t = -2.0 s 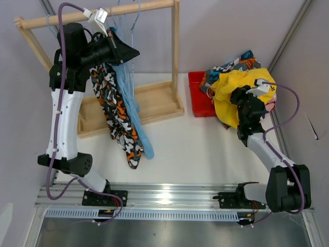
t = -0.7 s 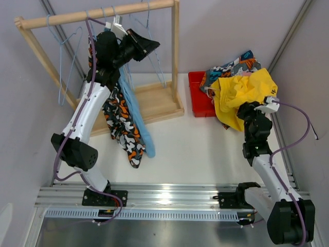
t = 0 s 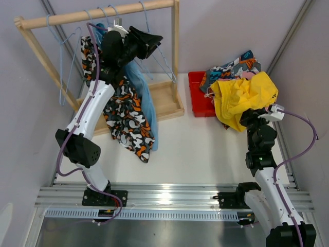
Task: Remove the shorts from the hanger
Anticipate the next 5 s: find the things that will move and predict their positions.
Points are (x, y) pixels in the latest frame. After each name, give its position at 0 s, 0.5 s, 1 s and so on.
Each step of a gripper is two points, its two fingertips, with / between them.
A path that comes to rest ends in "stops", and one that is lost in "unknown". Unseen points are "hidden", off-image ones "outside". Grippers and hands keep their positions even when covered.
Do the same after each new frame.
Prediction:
orange camouflage shorts: (119, 103) (122, 106) (120, 104) (121, 104) (120, 102) (115, 93) (104, 104) (121, 133) (147, 148) (148, 139) (150, 135)
light blue shorts: (135, 93) (134, 93) (130, 90) (130, 90) (130, 91) (130, 96) (129, 99) (130, 92) (129, 87) stops
blue wire hanger: (155, 45) (154, 42) (147, 41) (153, 44) (152, 42) (155, 43) (155, 42) (154, 47) (151, 44) stops
blue wire hanger: (100, 53) (101, 53) (101, 53) (101, 53) (100, 51) (98, 42) (101, 56) (129, 104) (133, 117) (137, 115) (143, 112)
robot's left gripper: (159, 43)/(161, 38) (158, 45)/(170, 36) (104, 67)/(123, 63) (103, 73)/(120, 66) (109, 63)/(119, 58) (113, 57)/(113, 57) (95, 70)/(95, 70) (128, 131)/(128, 131) (109, 142)/(109, 142) (116, 139)/(116, 139) (120, 138)/(120, 138)
robot's right gripper: (247, 106)/(247, 106) (241, 105)/(255, 112) (241, 107)/(255, 115) (242, 107)/(257, 115) (242, 108)/(256, 115) (241, 108)/(255, 115) (231, 103)/(246, 107) (191, 111)/(204, 98) (186, 119)/(201, 105) (192, 113)/(210, 97) (192, 82)/(209, 72)

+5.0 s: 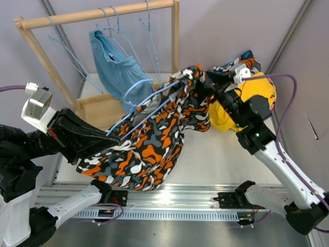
orange camouflage shorts: (150, 135) (153, 125) (169, 120) (172, 119) (162, 128) (148, 142) (146, 148) (168, 132) (216, 77) (238, 60) (235, 64)
blue wire hanger: (144, 111) (149, 109) (158, 101) (161, 96) (158, 90) (149, 74) (148, 68) (137, 61) (91, 58) (83, 58) (94, 78)
robot's left gripper: (120, 138)/(120, 138) (123, 140)/(123, 140) (130, 132)/(130, 132) (133, 127)/(133, 127) (130, 124)/(130, 124) (126, 104)/(126, 104) (126, 102)/(126, 102) (120, 71)/(120, 71) (65, 75)/(65, 75) (104, 66)/(104, 66) (105, 93)/(105, 93)
robot's right gripper: (193, 80)/(207, 71) (208, 64)/(208, 64) (237, 58)/(237, 58) (236, 65)/(236, 65) (210, 92)/(210, 92) (215, 108)/(215, 108) (197, 110)/(197, 110) (188, 81)/(188, 81) outside (249, 41)/(260, 45) (241, 65)/(255, 72)

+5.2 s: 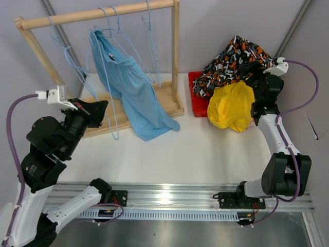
light blue shorts: (132, 90) (132, 90) (132, 90) (132, 90) (132, 90) (132, 90) (132, 90) (131, 88) (123, 92) (116, 112) (122, 144)
blue wire hanger: (98, 85) (95, 71) (86, 51) (87, 52) (87, 52) (85, 52) stops
blue wire hanger: (116, 50) (116, 50) (116, 50) (116, 50) (116, 50) (116, 50) (116, 50) (116, 47) (115, 48) (119, 68) (134, 103)
robot's left gripper: (107, 100)/(107, 100) (101, 75)/(101, 75) (95, 58)/(95, 58) (93, 63)/(99, 60) (99, 56)/(106, 55) (122, 54)/(126, 51) (120, 52)/(125, 49) (125, 46)/(125, 45) (117, 44)/(118, 44) (109, 88)/(109, 88) (117, 114)/(117, 114)
robot's right gripper: (241, 65)/(256, 72) (241, 76)/(255, 83) (246, 79)/(260, 86) (246, 83)/(260, 90) (245, 87)/(260, 95) (245, 90)/(260, 98) (246, 91)/(261, 98) (246, 92)/(261, 99) (241, 89)/(257, 95) (234, 81)/(252, 81) (203, 93)/(216, 83)

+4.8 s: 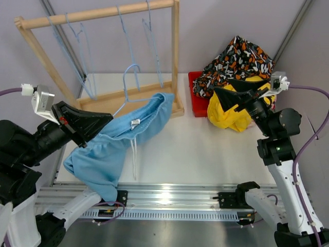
light blue shorts: (114, 144) (140, 144) (129, 139) (156, 124) (209, 119) (205, 121) (206, 120) (207, 119) (207, 119) (207, 119) (205, 121)
blue wire hanger: (133, 105) (138, 99) (137, 94) (165, 95) (216, 125) (212, 130) (212, 130) (212, 130) (212, 130) (212, 130) (215, 127)
robot's left gripper: (113, 113)/(113, 113) (118, 106)/(118, 106) (114, 103)/(114, 103) (114, 102)/(114, 102) (106, 100)/(106, 100) (170, 124)/(178, 135) (197, 136)/(203, 149) (206, 132)/(212, 145) (210, 129)/(215, 140) (205, 134)/(209, 145) (211, 137)/(211, 137)
robot's right gripper: (216, 87)/(230, 79) (190, 100)/(203, 89) (189, 103)/(196, 98) (211, 77)/(211, 77) (237, 80)/(237, 80) (236, 79)/(236, 79) (238, 79)/(238, 79) (238, 80)/(238, 80) (241, 81)/(241, 81) stops

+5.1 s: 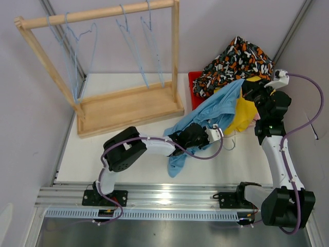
light blue shorts: (205, 122) (200, 127) (193, 137) (189, 137) (213, 103) (237, 70) (235, 75) stops
blue wire hanger: (216, 126) (213, 128) (211, 115) (180, 76) (128, 69) (117, 95) (120, 74) (114, 42) (116, 43) (115, 45) (111, 47)
robot's left gripper: (211, 137)/(211, 137) (207, 146)/(207, 146) (187, 158)/(187, 158) (184, 77)/(184, 77) (128, 84)/(128, 84) (133, 101)/(133, 101) (128, 71)/(128, 71) (123, 34)/(123, 34) (117, 33)/(119, 31) (114, 52)/(122, 40) (87, 76)/(103, 75)
robot's right gripper: (243, 80)/(243, 80) (240, 76)/(240, 76) (231, 76)/(231, 76) (205, 101)/(205, 101) outside (259, 55)/(261, 57) (264, 82)/(265, 83) (258, 98)/(258, 99) (258, 105)/(258, 105) (254, 105)/(263, 114) (249, 91)/(264, 98)

